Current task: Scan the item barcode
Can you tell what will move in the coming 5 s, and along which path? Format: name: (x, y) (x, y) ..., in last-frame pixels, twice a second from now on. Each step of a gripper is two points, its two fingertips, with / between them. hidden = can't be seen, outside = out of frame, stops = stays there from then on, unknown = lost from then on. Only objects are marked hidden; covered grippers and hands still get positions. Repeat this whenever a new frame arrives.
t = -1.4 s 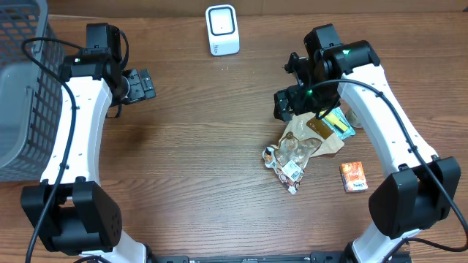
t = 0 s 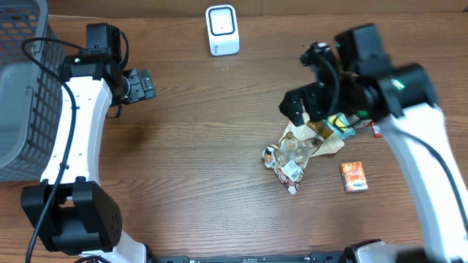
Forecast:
left gripper: (147, 72)/(154, 95) (147, 72)/(154, 95) (147, 72)/(154, 95) (147, 72)/(154, 95) (147, 72)/(154, 95) (147, 72)/(154, 95) (147, 72)/(154, 95) (148, 72)/(154, 95) (157, 80)/(160, 114) (124, 118)/(149, 139) (71, 161)/(132, 153)
right gripper: (297, 124)/(282, 105) (337, 173)/(314, 133) (365, 208)/(426, 172) (343, 179)/(401, 150) (326, 160)/(379, 138) (316, 157)/(360, 141) (312, 156)/(352, 142) stops

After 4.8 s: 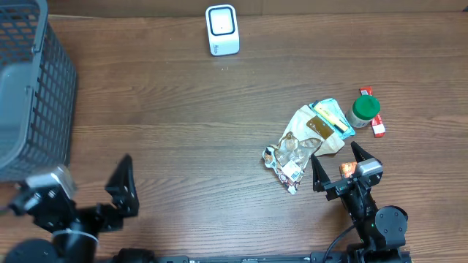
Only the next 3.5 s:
left gripper: (64, 165)/(128, 155) (81, 155)/(139, 149) (98, 145)/(151, 144) (114, 152)/(162, 148) (118, 154)/(165, 150) stops

